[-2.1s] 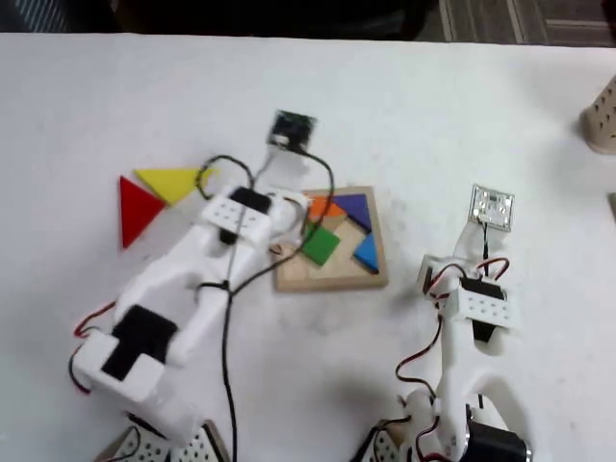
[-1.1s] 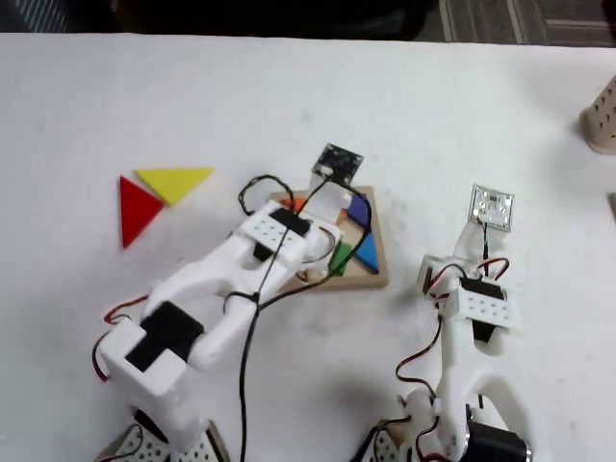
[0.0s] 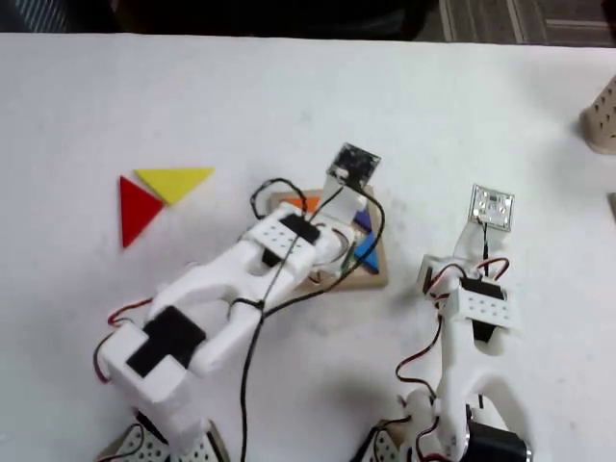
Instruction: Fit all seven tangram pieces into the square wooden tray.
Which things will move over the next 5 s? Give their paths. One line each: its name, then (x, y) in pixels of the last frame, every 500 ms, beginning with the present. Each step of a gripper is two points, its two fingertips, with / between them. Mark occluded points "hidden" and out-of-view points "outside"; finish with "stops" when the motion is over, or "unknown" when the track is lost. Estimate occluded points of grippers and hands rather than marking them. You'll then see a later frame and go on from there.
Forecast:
square wooden tray: (327, 238) (327, 238) (327, 238) (327, 238) (327, 238) (330, 237) (342, 241) stops
green square piece: (339, 256) hidden hidden hidden (336, 254) (341, 254) (355, 256) stops
orange parallelogram piece: (313, 206) (313, 206) (313, 206) (313, 206) (313, 206) (315, 205) (323, 211) stops
small blue triangle piece: (368, 253) (368, 253) (368, 253) (368, 253) (368, 253) (371, 252) (385, 250) (389, 250) (389, 250) (389, 250) hidden
left gripper: (319, 244)/(327, 248) (321, 255)/(330, 259) (324, 255)/(333, 260) (321, 244)/(329, 248) (304, 236)/(312, 239) (317, 239)/(326, 241) (333, 242)/(342, 245) (337, 234)/(346, 237) (311, 235)/(320, 238) (294, 237)/(302, 240) (187, 195)/(196, 194)
right gripper: (464, 272)/(455, 270) (464, 272)/(455, 270) (464, 272)/(455, 270) (464, 272)/(455, 270) (464, 272)/(455, 270) (464, 272)/(455, 270) (464, 272)/(455, 270) (464, 272)/(455, 270) (464, 272)/(455, 270) (455, 272)/(447, 270) (397, 284)/(388, 285)

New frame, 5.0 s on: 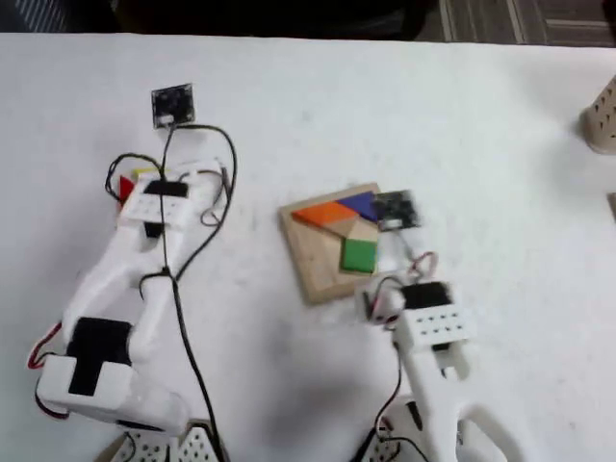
square wooden tray: (345, 242) (345, 242) (355, 229) stops
purple triangle piece: (363, 205) (363, 205) (360, 190) stops
small blue triangle piece: hidden (389, 250) (403, 229) hidden hidden (402, 218) (402, 217) (401, 217) (401, 217) (401, 217) hidden
small tan triangle piece: (343, 226) (343, 226) (349, 216) (351, 214) (351, 214) hidden hidden hidden hidden hidden (348, 218)
left gripper: (187, 195)/(196, 194) (192, 193)/(202, 193) (215, 195)/(224, 195) (220, 197)/(230, 197) stops
right gripper: (397, 284)/(388, 285) (360, 277)/(351, 280) (377, 249)/(369, 250) (386, 245)/(376, 246) (384, 238)/(365, 245) (384, 234)/(351, 254) (382, 230)/(347, 258) (383, 231)/(350, 264) (384, 234)/(355, 269) (386, 236)/(359, 275) (385, 234)/(359, 269)

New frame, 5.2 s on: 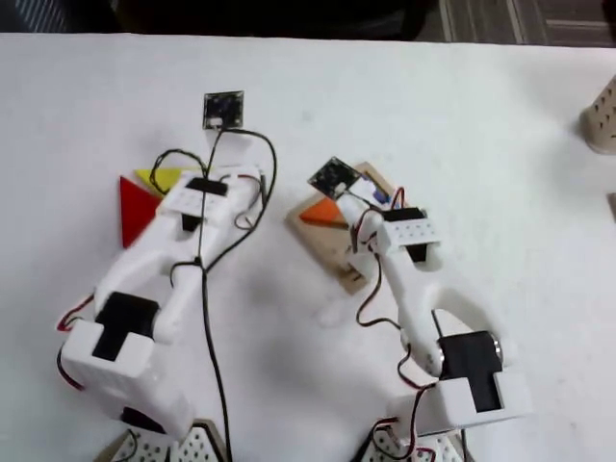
right gripper: (384, 232)/(359, 266) (389, 224)/(370, 247) (397, 212)/(385, 216) (387, 210)/(378, 212) (388, 209)/(379, 211) (413, 201)/(403, 201) (408, 208)/(398, 208) (402, 212)/(392, 212) (385, 219)/(375, 219) (368, 225)/(358, 225) (372, 223)/(363, 223)

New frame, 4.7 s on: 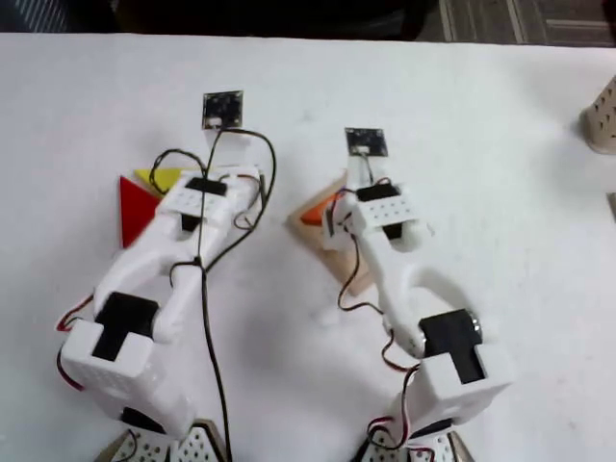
square wooden tray: (360, 229) (360, 229) (360, 228) (361, 228) (359, 228) (342, 232) (321, 245) (308, 252) stops
green square piece: hidden hidden hidden (379, 213) (377, 213) (354, 213) (328, 222) (313, 228) stops
orange parallelogram piece: (331, 211) (331, 209) (331, 208) (332, 207) (330, 208) (308, 220) (288, 244) (276, 259) stops
purple triangle piece: hidden hidden (363, 186) (365, 187) (362, 187) (333, 192) (302, 209) (284, 219) stops
small blue triangle piece: hidden hidden hidden (402, 218) hidden (377, 209) (352, 214) (337, 218) stops
small tan triangle piece: hidden hidden (352, 214) (353, 214) (351, 214) (330, 221) (309, 237) (296, 246) stops
left gripper: (221, 196)/(231, 197) (221, 196)/(231, 197) (221, 196)/(231, 197) (219, 196)/(229, 197) (213, 196)/(222, 196) (172, 195)/(182, 193) (158, 198)/(168, 196) (147, 200)/(159, 196) (146, 194)/(172, 181) (154, 185)/(203, 156) (155, 184)/(206, 154)
right gripper: (361, 228)/(351, 228) (380, 220)/(370, 219) (401, 216)/(391, 215) (422, 232)/(413, 230) (412, 242)/(402, 239) (397, 243)/(387, 242) (387, 246)/(377, 246) (383, 248)/(374, 249) (386, 249)/(377, 250) (383, 251)/(373, 253) (381, 253)/(372, 255)

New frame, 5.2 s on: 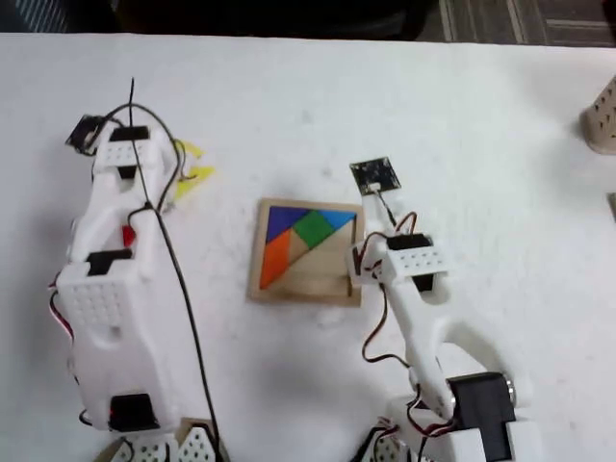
large yellow triangle piece: (173, 182) (173, 182) (174, 181) (175, 179) (175, 177) (175, 176) (175, 176) (179, 171) (184, 164) (190, 158) (195, 158)
large red triangle piece: (137, 209) (135, 211) (131, 213) (130, 214) (130, 214) (122, 215) (120, 216) stops
left gripper: (151, 185)/(202, 155) (150, 187)/(199, 158) (152, 188)/(188, 165) (153, 184)/(190, 160) (155, 175)/(201, 147) (147, 181)/(197, 153) (147, 183)/(192, 162) (151, 177)/(190, 157) (157, 169)/(189, 149) (162, 162)/(188, 142) (175, 162)/(200, 143)

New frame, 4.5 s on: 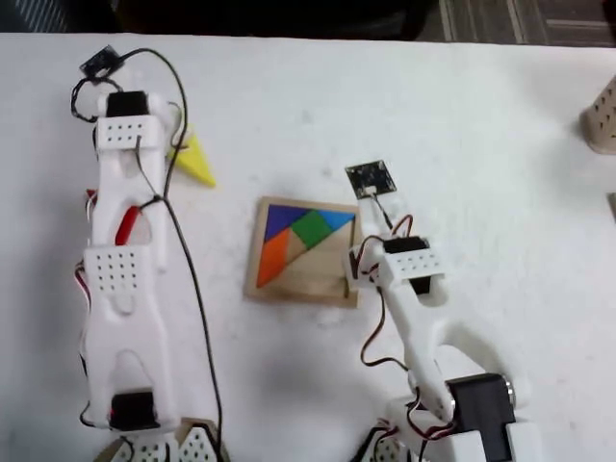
large yellow triangle piece: (190, 158) (195, 158) (200, 158) (218, 159) (258, 174) (285, 216) (285, 241) (292, 252) (319, 262) (334, 263) (340, 259)
left gripper: (162, 162)/(188, 142) (175, 162)/(200, 143) (188, 163)/(212, 145) (205, 162)/(229, 147) (243, 173)/(269, 163) (271, 212)/(299, 210) (273, 237)/(300, 241) (277, 247)/(305, 254) (303, 255)/(330, 263) (314, 259)/(343, 268) (317, 261)/(347, 269)
right gripper: (378, 256)/(369, 258) (378, 256)/(369, 258) (378, 256)/(369, 258) (411, 258)/(402, 258) (445, 262)/(435, 260) (452, 263)/(443, 261) stops

